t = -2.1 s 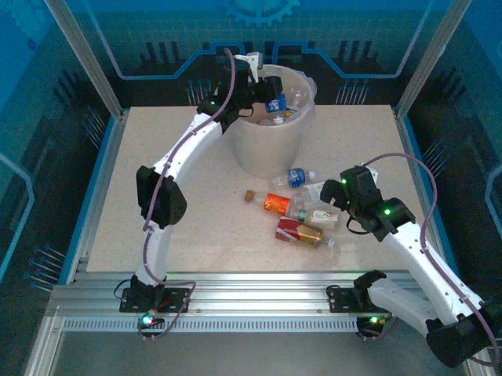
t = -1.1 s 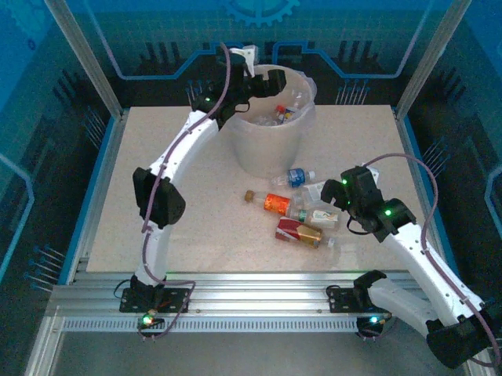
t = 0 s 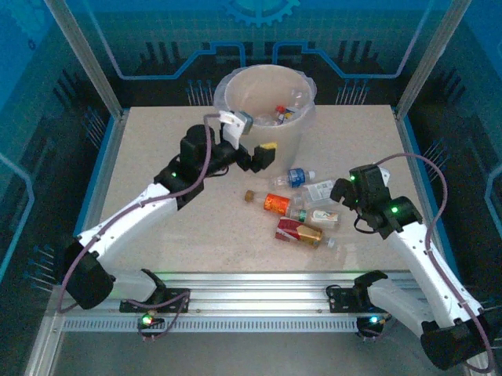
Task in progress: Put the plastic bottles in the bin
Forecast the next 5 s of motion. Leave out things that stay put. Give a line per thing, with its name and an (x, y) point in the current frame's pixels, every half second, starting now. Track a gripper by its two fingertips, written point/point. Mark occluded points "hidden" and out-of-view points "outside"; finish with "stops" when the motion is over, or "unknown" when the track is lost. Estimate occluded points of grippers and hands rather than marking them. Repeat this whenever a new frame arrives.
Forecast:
bottle with red and gold label: (303, 233) (303, 233) (303, 233) (303, 233) (303, 234) (303, 235) (304, 236) (306, 235) (309, 219) (302, 186) (276, 102)
robot's left gripper: (253, 126)/(276, 144) (282, 174)/(292, 205) (297, 211)/(296, 241) (302, 217)/(300, 244) (301, 221)/(299, 247) (300, 225)/(297, 251) (297, 229)/(295, 252) (297, 230)/(296, 248) (302, 213)/(302, 233) (292, 183)/(296, 204) (261, 99)/(275, 118)

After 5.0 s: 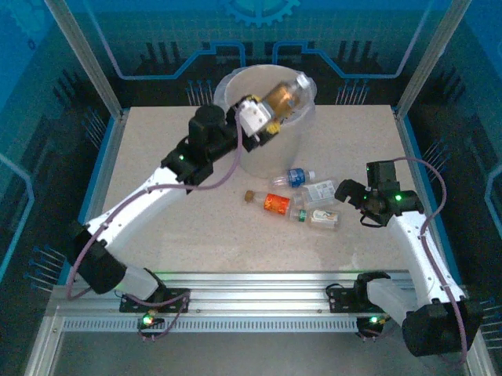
bottle with red and gold label: (277, 104) (257, 73) (259, 78) (260, 89) (263, 106) stops
robot's left gripper: (262, 103)/(276, 122) (241, 73)/(256, 87) (243, 78)/(255, 93) (245, 86)/(256, 103) (245, 81)/(260, 107) (250, 69)/(270, 95) (222, 80)/(252, 100) (235, 155)/(262, 170) (239, 185)/(265, 199) (249, 198)/(273, 213) (249, 199)/(273, 213)
robot's right gripper: (343, 193)/(369, 208) (343, 194)/(369, 209) (343, 195)/(369, 210) (343, 195)/(370, 210) (343, 195)/(370, 210) (343, 194)/(369, 209) (336, 200)/(362, 212) (321, 198)/(345, 208) (313, 200)/(337, 208) (307, 203)/(332, 208) (303, 212)/(329, 216)

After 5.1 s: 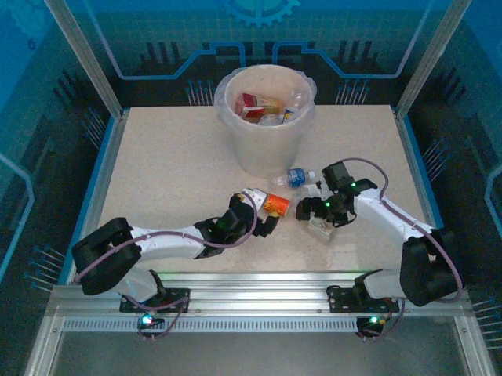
clear bottle with green neck band: (315, 225) (315, 227) (314, 228) (314, 226) (314, 197) (299, 127) (279, 93) (272, 91) (271, 101) stops
robot's left gripper: (249, 199)/(273, 213) (249, 199)/(273, 213) (247, 198)/(272, 212) (245, 197)/(270, 210) (243, 194)/(269, 205) (237, 192)/(264, 201) (237, 186)/(265, 194) (237, 188)/(265, 194) (231, 189)/(259, 192) stops
robot's right gripper: (301, 216)/(327, 219) (303, 226)/(330, 227) (301, 232)/(324, 229) (303, 229)/(318, 226) (303, 203)/(319, 201) (288, 130)/(305, 128) (266, 94)/(281, 94) (260, 94)/(274, 94) (258, 101)/(280, 100) (258, 91)/(285, 89) (260, 86)/(287, 85)

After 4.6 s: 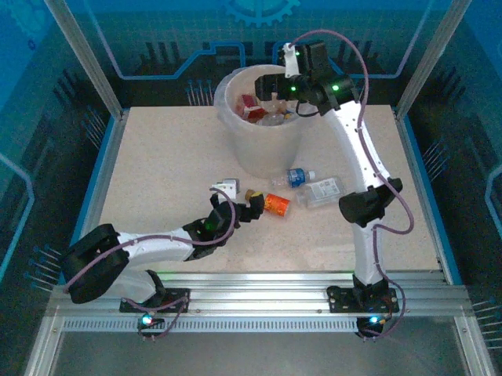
clear bottle with green neck band: (272, 104) (274, 102) (275, 101) (277, 99) (283, 98) (289, 98) stops
bottle with orange label: (271, 203) (271, 203) (271, 203) (271, 203) (271, 203) (271, 203) (270, 204) (265, 207) (257, 210) (242, 199) (215, 170)
robot's left gripper: (230, 192)/(257, 193) (231, 192)/(258, 193) (231, 193)/(258, 194) (232, 193)/(259, 193) (238, 200)/(263, 194) (246, 208)/(270, 196) (250, 209)/(273, 195) (251, 210)/(274, 196) (251, 214)/(268, 202) (234, 217)/(246, 208) (199, 193)/(214, 186)
robot's right gripper: (259, 88)/(286, 86) (258, 90)/(286, 89) (252, 100)/(277, 100) (240, 97)/(264, 97) (271, 93)/(301, 90) (317, 144)/(349, 145) (326, 158)/(357, 161) (327, 160)/(357, 164) (326, 160)/(356, 164) (327, 161)/(357, 166) (329, 162)/(359, 167)

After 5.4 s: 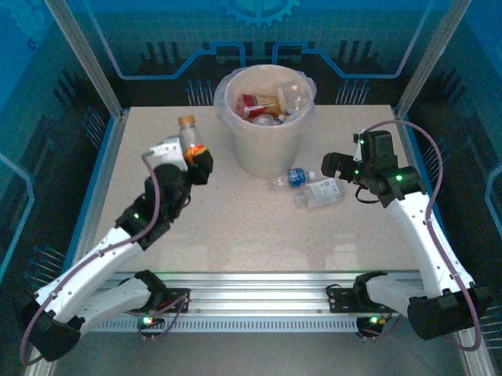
bottle with orange label: (194, 147) (220, 79) (243, 77) (260, 87) (264, 97) (268, 106) (265, 110) (261, 111) stops
robot's left gripper: (187, 151)/(204, 149) (214, 86)/(230, 89) (243, 75)/(257, 79) (256, 92)/(268, 94) (259, 96)/(277, 100) (261, 94)/(282, 98) (261, 85)/(276, 91) (260, 86)/(270, 90) (255, 92)/(267, 96) (245, 90)/(273, 101) (233, 127)/(262, 136)
robot's right gripper: (329, 163)/(358, 170) (328, 163)/(357, 170) (327, 165)/(356, 172) (327, 167)/(356, 174) (326, 169)/(355, 176) (326, 170)/(355, 177) (326, 171)/(354, 179) (325, 172)/(354, 179) (331, 171)/(359, 180) (332, 173)/(357, 184) (324, 170)/(344, 181)

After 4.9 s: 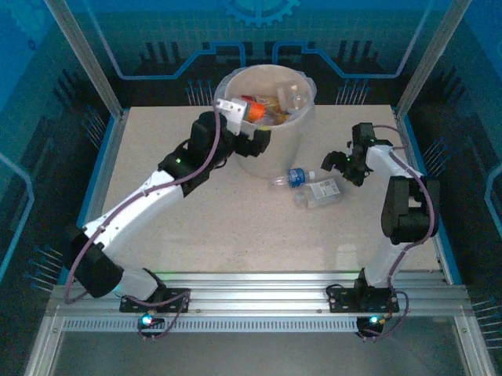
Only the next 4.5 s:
wide clear bottle with white label: (322, 193) (317, 198) (301, 204) (295, 207) (293, 209) (291, 210) (289, 209) (285, 209) (283, 214) (283, 219)
robot's left gripper: (236, 118)/(266, 129) (223, 157)/(251, 158) (224, 178)/(251, 178) (219, 191)/(246, 189) (214, 192)/(241, 188) (212, 192)/(239, 187) (211, 192)/(238, 187) (209, 192)/(236, 187) stops
robot's right gripper: (326, 169)/(346, 180) (319, 182)/(337, 193) (304, 202)/(323, 213) (286, 215)/(309, 221) (288, 204)/(313, 196) (281, 207)/(303, 194) (274, 213)/(295, 198) (271, 214)/(291, 197) (270, 220)/(290, 202) (262, 214)/(284, 197)

